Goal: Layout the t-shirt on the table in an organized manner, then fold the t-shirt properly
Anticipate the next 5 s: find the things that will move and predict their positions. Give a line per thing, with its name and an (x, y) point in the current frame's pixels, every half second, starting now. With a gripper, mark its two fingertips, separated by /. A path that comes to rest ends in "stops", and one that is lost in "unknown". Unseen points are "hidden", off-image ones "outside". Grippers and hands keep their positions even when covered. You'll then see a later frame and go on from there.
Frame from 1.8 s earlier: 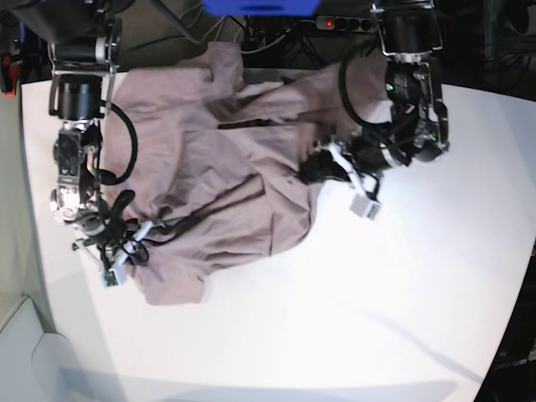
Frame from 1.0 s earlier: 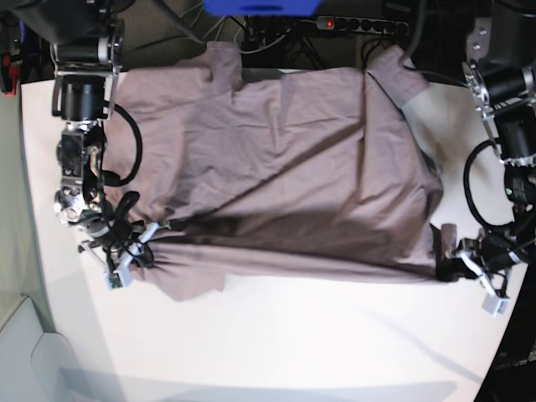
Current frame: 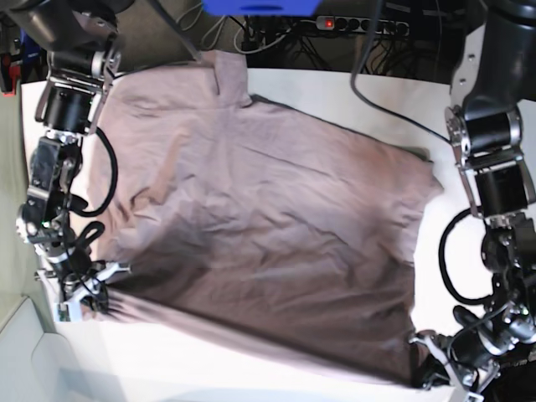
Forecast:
mauve t-shirt: (250, 219) (227, 216) (221, 222) (224, 219) (221, 208) stops
robot's left gripper: (418, 384)/(417, 383) (410, 335)/(408, 334) (438, 327)/(437, 327) (388, 360)/(387, 359) (413, 364)/(373, 356) (436, 246)/(395, 231) (426, 216)/(387, 207) (402, 230)/(365, 222) (392, 230)/(352, 217) (385, 229)/(346, 215) (359, 227)/(321, 214)
robot's right gripper: (104, 308)/(102, 308) (75, 320)/(72, 320) (65, 326)/(62, 327) (94, 334)/(91, 334) (91, 315)/(71, 314) (90, 253)/(68, 255) (97, 227)/(75, 228) (96, 219)/(74, 219) stops

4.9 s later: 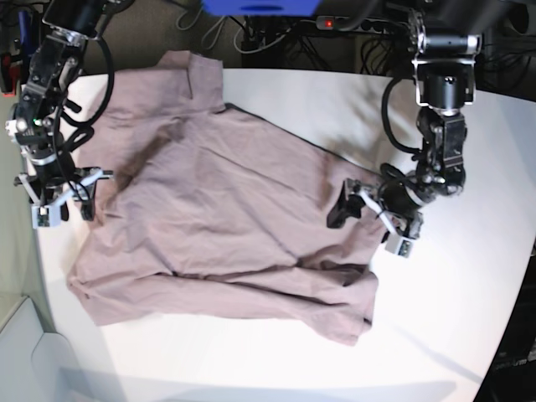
mauve t-shirt: (218, 209) (218, 209) (218, 209) (223, 207) (237, 202) (251, 198) (269, 191) stops
robot's left gripper: (366, 228)/(327, 214) (353, 224)/(318, 218) (362, 207)/(324, 197) (368, 204)/(330, 195) (374, 188)/(364, 187) (422, 164)/(414, 164) (434, 148)/(430, 148) (429, 163)/(411, 162) (493, 137)/(473, 140) (489, 163)/(471, 168) (461, 164)/(444, 168)
robot's right gripper: (92, 219)/(71, 218) (109, 209)/(87, 209) (109, 210)/(87, 209) (109, 210)/(87, 209) (109, 209)/(87, 209) (115, 209)/(94, 208) (121, 209)/(100, 208) (125, 207)/(103, 206) (126, 202)/(105, 202) stops

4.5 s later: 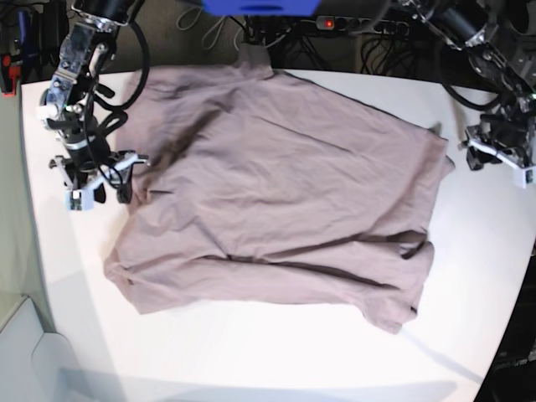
mauve t-shirt: (272, 189) (272, 189) (272, 189) (272, 189) (307, 177) (330, 169) (333, 166) (333, 166) (333, 166) (323, 174) (312, 182)
robot's left gripper: (489, 163)/(471, 168) (461, 164)/(444, 168) (450, 172)/(445, 174) (467, 175)/(466, 175) (522, 170)/(521, 171) outside outside outside outside outside outside
robot's right gripper: (129, 202)/(107, 201) (128, 203)/(107, 202) (128, 203)/(106, 203) (128, 203)/(106, 202) (173, 224)/(150, 229) (191, 241)/(170, 246) (159, 280)/(139, 282) (178, 271)/(159, 275) (190, 261)/(171, 265) (187, 263)/(185, 263) (165, 333)/(164, 334)

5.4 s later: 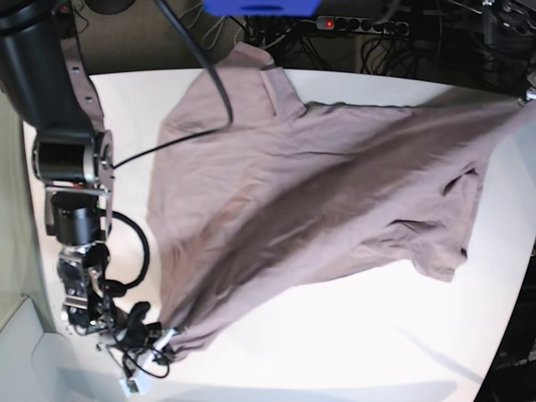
mauve t-shirt: (303, 188) (305, 186) (307, 184) (308, 183) (308, 183) (306, 192) (311, 224) (308, 285) (272, 352) (232, 377) (273, 311)
robot's left gripper: outside (534, 119)/(533, 120) (534, 121)/(534, 121) (531, 133)/(530, 134) (532, 132)/(531, 133) (532, 131)/(531, 132) outside outside outside outside (518, 322)/(517, 322)
robot's right gripper: (172, 359)/(170, 359) (171, 315)/(169, 316) (134, 282)/(112, 288) (160, 199)/(137, 208) (176, 182)/(154, 190) (164, 183)/(163, 183) (131, 283)/(129, 284) (85, 384)/(83, 385) outside outside (78, 353)/(76, 354)

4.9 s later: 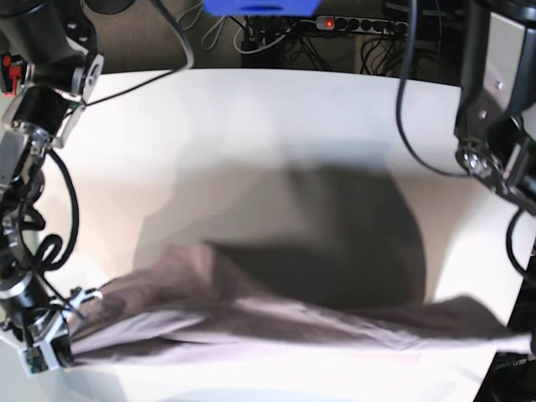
mauve t-shirt: (268, 318) (291, 281) (314, 243) (312, 231) (311, 218) (310, 214) (310, 214) (310, 214) (311, 214) (310, 214) (307, 213)
robot's left gripper: (534, 352)/(533, 353) (520, 230)/(519, 230) (521, 161)/(520, 161) (532, 146)/(531, 147) (533, 122)/(523, 126) outside (452, 270)/(440, 275) (414, 244)/(399, 246) (452, 215)/(437, 217) (465, 216)/(451, 219) (423, 306)/(410, 309)
robot's right gripper: (71, 363)/(69, 364) (97, 291)/(95, 292) (119, 269)/(117, 270) (115, 249)/(113, 250) (106, 250)/(104, 251) (109, 250)/(107, 250) (134, 196)/(133, 197) (131, 215)/(129, 216) (196, 224)/(195, 225) (158, 176)/(157, 177) (110, 181)/(108, 182)

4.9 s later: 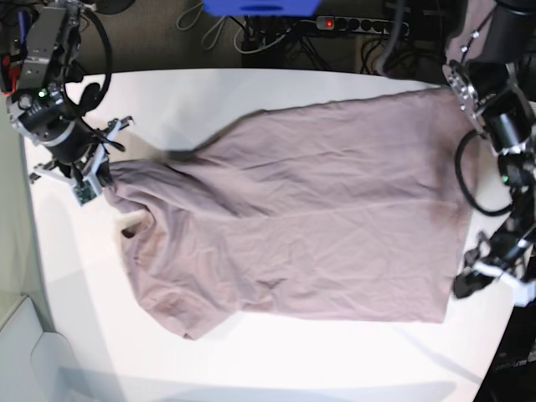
mauve t-shirt: (307, 214) (307, 213) (308, 213) (318, 209) (331, 205) (332, 199) (331, 186) (331, 178) stops
robot's left gripper: (463, 294)/(451, 298) (373, 265)/(356, 268) (393, 232)/(376, 234) (430, 208)/(414, 212) (434, 207)/(419, 211) (437, 207)/(421, 211) (438, 205)/(419, 207) stops
robot's right gripper: (110, 182)/(109, 183) (103, 165)/(86, 174) (73, 256)/(55, 262) (159, 305)/(144, 310) (198, 276)/(184, 279) (173, 238)/(160, 241) (160, 160)/(146, 173) (138, 265)/(123, 273) (175, 272)/(160, 277) (194, 247)/(184, 252) (173, 282)/(172, 283)

